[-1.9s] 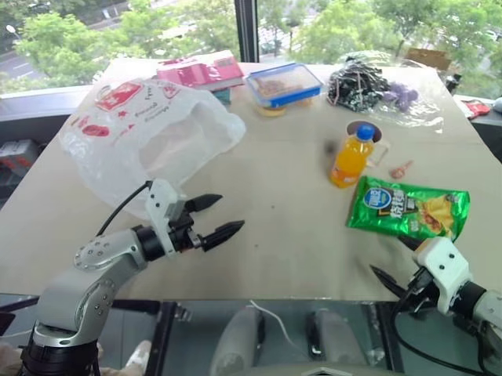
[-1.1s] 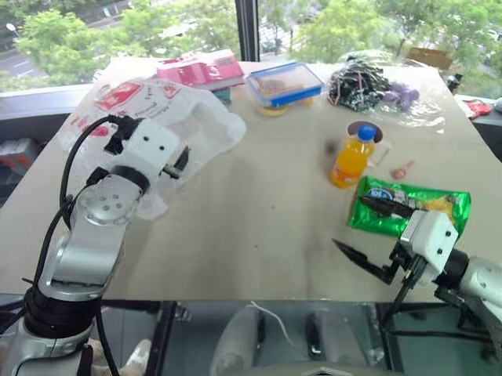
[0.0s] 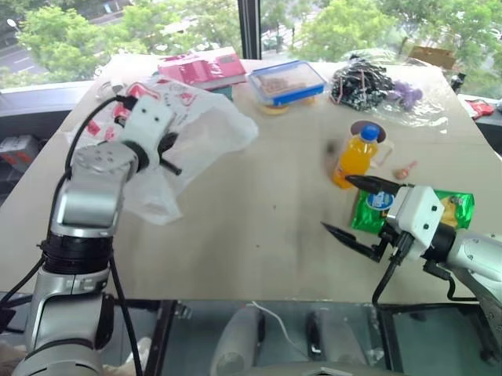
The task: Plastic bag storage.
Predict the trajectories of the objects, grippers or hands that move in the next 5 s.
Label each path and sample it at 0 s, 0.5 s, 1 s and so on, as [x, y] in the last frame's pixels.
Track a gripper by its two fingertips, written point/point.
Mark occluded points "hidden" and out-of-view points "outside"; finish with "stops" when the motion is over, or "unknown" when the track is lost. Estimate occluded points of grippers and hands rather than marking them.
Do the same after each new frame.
white plastic bag with red print: [166, 143] [184, 150] [190, 154] [189, 154] [189, 154] [185, 154] [179, 154] [171, 150] [190, 154] [213, 160] [217, 163]
orange juice bottle: [351, 157] [351, 157] [351, 157] [351, 157] [349, 156] [309, 149] [246, 136] [235, 141] [226, 143] [227, 142] [182, 196]
pale pink mug: [364, 143] [364, 143] [364, 143] [364, 143] [364, 143] [359, 143] [351, 141] [350, 141] [350, 141] [350, 141] [357, 142]
small orange lollipop: [401, 170] hidden hidden hidden [398, 167] [396, 166] [391, 165] [390, 164] [390, 164] [390, 164] [398, 167]
left gripper: [163, 130]/[177, 134] [183, 132]/[188, 135] [191, 130]/[194, 132] [194, 126]/[197, 128] [192, 126]/[195, 128] [195, 121]/[197, 124] [198, 113]/[201, 116] [200, 92]/[204, 96] [219, 105]/[223, 108] [224, 114]/[228, 117] [230, 113]/[233, 115]
right gripper: [320, 222]/[344, 178] [337, 205]/[363, 169] [341, 176]/[373, 152] [336, 161]/[368, 143] [331, 154]/[364, 142] [295, 146]/[323, 136] [232, 137]/[258, 126] [226, 137]/[249, 130] [214, 140]/[236, 132] [209, 142]/[238, 128] [238, 164]/[262, 135]

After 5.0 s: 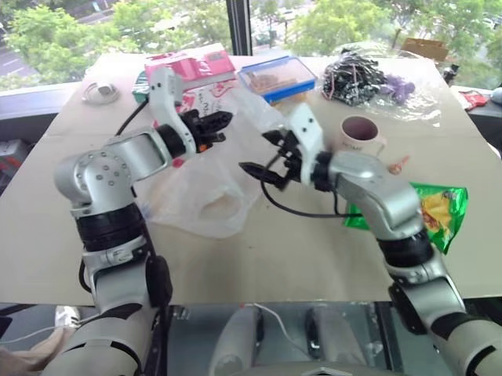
pale pink mug: [357, 142] [357, 142] [357, 142] [357, 142] [355, 143] [349, 145] [295, 138] [250, 140] [229, 144] [223, 140] [225, 145]
left gripper: [230, 113]/[233, 115] [234, 114]/[237, 116] [230, 111]/[232, 113] [225, 110]/[228, 113] [225, 110]/[228, 113] [226, 110]/[229, 113] [221, 103]/[225, 106] [227, 96]/[230, 99] [233, 100]/[237, 103] stops
right gripper: [238, 164]/[262, 135] [316, 158]/[348, 130] [344, 161]/[372, 139] [355, 162]/[377, 139] [355, 168]/[382, 148] [362, 159]/[374, 152] [312, 157]/[324, 147] [268, 159]/[278, 149] [230, 163]/[240, 154] [205, 160]/[218, 151] [260, 166]/[280, 140]

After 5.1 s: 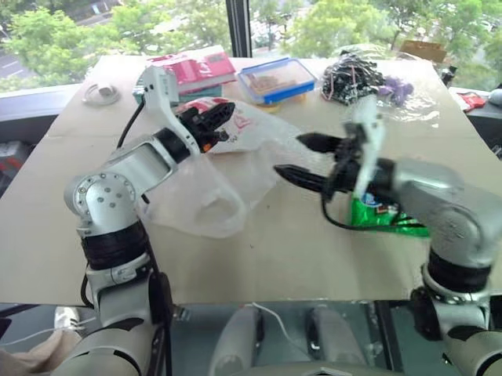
pale pink mug: [226, 146] [231, 152] [231, 155] [231, 158] [230, 158] hidden hidden hidden hidden [230, 158] hidden
left gripper: [231, 103]/[235, 105] [249, 105]/[252, 107] [239, 124]/[256, 139] [224, 149]/[251, 162] [241, 132]/[266, 168] [219, 151]/[247, 188] [197, 170]/[228, 209] [180, 186]/[215, 228] [176, 174]/[205, 211] [191, 178]/[222, 207] [191, 197]/[214, 239]
right gripper: [274, 168]/[296, 138] [395, 206]/[430, 181] [458, 186]/[472, 186] [457, 190]/[469, 188] [442, 191]/[458, 190] [408, 206]/[422, 186] [374, 222]/[387, 182] [358, 227]/[371, 186] [354, 228]/[367, 188] [351, 228]/[365, 188] [349, 227]/[364, 189]

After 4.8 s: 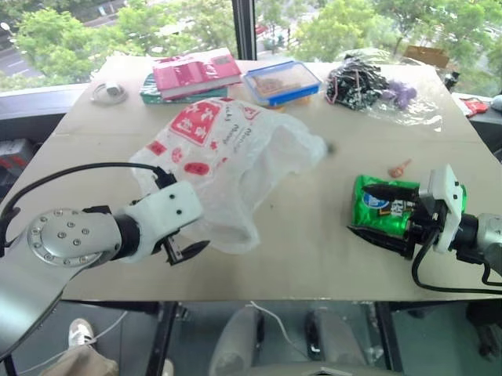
white plastic bag with red print: [224, 168] [228, 166] [225, 159] [227, 151] [228, 147] [230, 147] [232, 150] [231, 149] [227, 147] [224, 147] [221, 151]
green chip bag: [408, 208] [412, 210] [413, 210] [413, 210] [412, 210] [410, 210] [398, 211] [381, 211] [373, 206] [359, 204] [314, 184]
left gripper: [177, 204]/[210, 241] [213, 188]/[221, 235] [204, 173]/[211, 202] [163, 150]/[173, 157] [168, 133]/[175, 142] [174, 127]/[180, 135] [182, 131]/[187, 138] [186, 130]/[190, 137] [189, 131]/[193, 138] [187, 132]/[192, 139] [173, 130]/[178, 146]
right gripper: [347, 227]/[361, 188] [351, 228]/[369, 190] [355, 226]/[376, 190] [365, 216]/[391, 183] [409, 214]/[425, 199] [425, 214]/[433, 210] [401, 213]/[416, 209] [404, 208]/[429, 209] [393, 212]/[407, 215] [381, 216]/[386, 220] [344, 184]/[351, 180]

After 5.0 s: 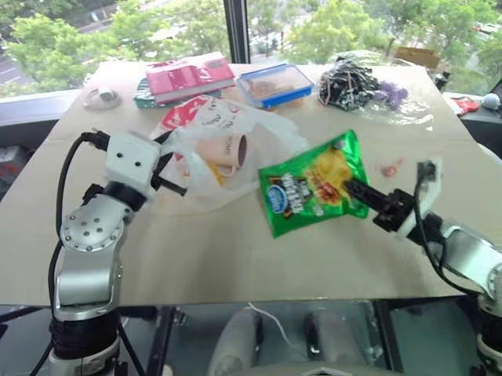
white plastic bag with red print: [221, 151] [216, 150] [217, 147] [218, 144] [219, 141] [219, 138] [221, 138] [220, 137] [222, 139] stops
green chip bag: [314, 184] [286, 140] [254, 147] [222, 154] [206, 157] stops
small orange lollipop: [392, 168] [392, 168] [390, 167] [387, 165] [389, 165] [396, 167] [400, 168] [359, 160] [296, 154] [250, 153] [249, 155]
left gripper: [173, 130]/[178, 146] [184, 142]/[184, 165] [198, 140]/[196, 165] [212, 139]/[208, 164] [217, 137]/[212, 163] [211, 132]/[210, 157] [212, 130]/[211, 155] [213, 129]/[212, 154] [208, 128]/[208, 156] [200, 128]/[202, 157] [201, 124]/[203, 151]
right gripper: [344, 184]/[351, 180] [317, 141]/[323, 138] [278, 147]/[284, 143] [240, 152]/[245, 148] [260, 150]/[273, 141] [348, 149]/[373, 147] [387, 162]/[405, 162] [350, 169]/[360, 164] [287, 158]/[298, 148] [239, 143]/[253, 125] [268, 134]/[293, 113]

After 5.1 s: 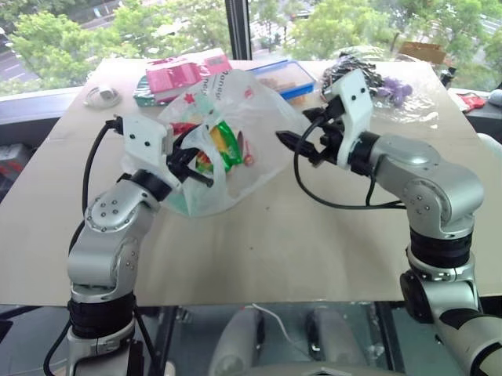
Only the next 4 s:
white plastic bag with red print: [223, 140] [223, 141] [222, 137] [221, 132] [220, 125] [255, 91] [300, 79] [323, 115] [328, 117]
orange juice bottle: hidden hidden hidden hidden hidden [281, 157] [291, 158] [298, 159] [298, 161]
pale pink mug: [220, 145] [220, 145] [222, 143] [223, 141] hidden [339, 108] [343, 112] [359, 126] [362, 129]
green chip bag: [204, 160] [204, 160] [206, 159] [208, 158] [213, 145] [249, 115] [291, 107] [312, 126] [313, 130]
small orange lollipop: [249, 155] [249, 155] [248, 149] [247, 143] [246, 146] hidden hidden hidden hidden
left gripper: [202, 124]/[204, 150] [200, 128]/[203, 152] [187, 142]/[197, 164] [174, 155]/[190, 175] [169, 104]/[190, 133] [154, 31]/[177, 44] [204, 22]/[226, 24] [245, 117]/[264, 130] [220, 155]/[245, 175]
right gripper: [275, 132]/[302, 112] [283, 146]/[312, 137] [281, 129]/[301, 123] [280, 112]/[290, 109] [280, 94]/[289, 93] [345, 35]/[356, 34] [395, 31]/[409, 29] [347, 166]/[370, 150] [354, 199]/[384, 173]

